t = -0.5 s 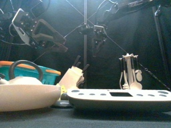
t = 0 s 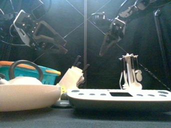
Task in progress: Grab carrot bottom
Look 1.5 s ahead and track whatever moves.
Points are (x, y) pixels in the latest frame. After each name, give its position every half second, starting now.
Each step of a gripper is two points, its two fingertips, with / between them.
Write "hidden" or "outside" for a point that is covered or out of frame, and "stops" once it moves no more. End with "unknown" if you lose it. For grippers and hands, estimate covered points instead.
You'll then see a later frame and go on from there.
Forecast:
robot's right gripper: (101, 50)/(101, 53) (101, 63)/(100, 65) (101, 83)/(101, 83) (98, 92)/(99, 91)

